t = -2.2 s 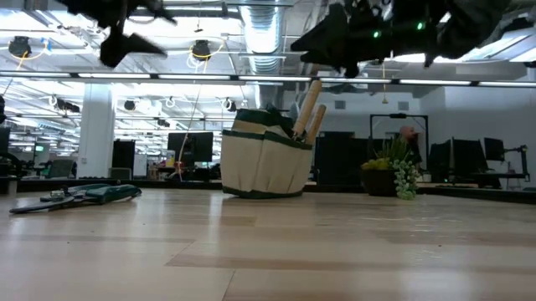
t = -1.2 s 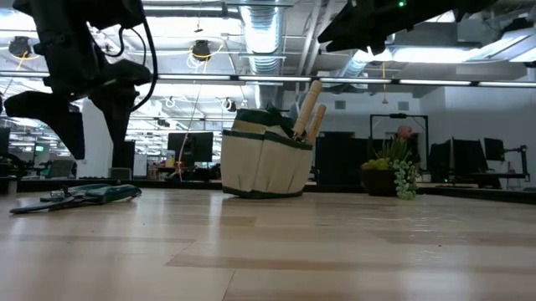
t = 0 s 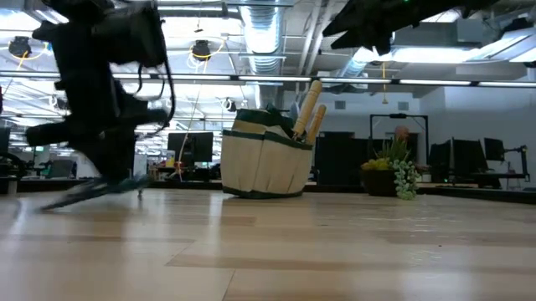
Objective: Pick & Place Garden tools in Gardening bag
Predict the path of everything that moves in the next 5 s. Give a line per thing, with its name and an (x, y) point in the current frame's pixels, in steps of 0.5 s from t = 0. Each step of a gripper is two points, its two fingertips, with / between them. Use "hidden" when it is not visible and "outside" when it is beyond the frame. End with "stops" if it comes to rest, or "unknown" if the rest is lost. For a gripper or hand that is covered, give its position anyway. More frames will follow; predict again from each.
green-handled pruning shears: (97, 191) (199, 75) (223, 75) (237, 81) (235, 93) (230, 94) (233, 99) (238, 112) (244, 125) (234, 128) (234, 129)
robot's left gripper: (110, 192)/(114, 192) (193, 78)/(195, 76) (215, 58)/(217, 57) (232, 58)/(234, 57) (221, 74)/(223, 73) (223, 72)/(225, 71) (230, 70)/(231, 70) (243, 76)/(245, 76) (245, 99)/(247, 100) (238, 83)/(249, 85) outside
robot's right gripper: (323, 35)/(331, 46) (341, 11)/(349, 25) (339, 15)/(346, 29) (339, 15)/(346, 29) (339, 17)/(346, 31) (340, 21)/(347, 35) (340, 24)/(348, 37) (340, 24)/(347, 37) (340, 24)/(347, 36) (340, 24)/(347, 36) outside

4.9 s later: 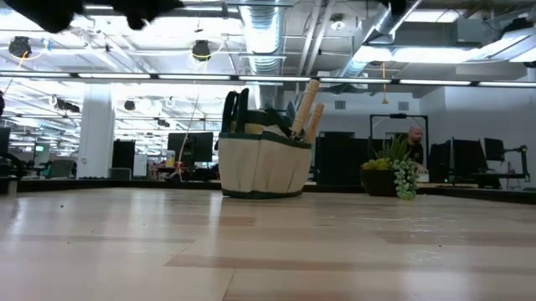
robot's left gripper: (191, 13)/outside outside (138, 17)/(138, 17) (136, 23)/(136, 23) (143, 44)/(143, 44) (144, 67)/(144, 67) (144, 66)/(144, 66) (144, 61)/(144, 61) (145, 60)/(145, 60) (146, 64)/(146, 64) (148, 69)/(148, 69)
robot's right gripper: outside outside (387, 27)/(387, 27) (414, 19)/(414, 19) (412, 26)/(412, 26) (412, 28)/(412, 28) (407, 49)/(407, 49) (434, 12)/(434, 12) (417, 21)/(417, 21) (412, 72)/(412, 72) (413, 78)/(413, 78)

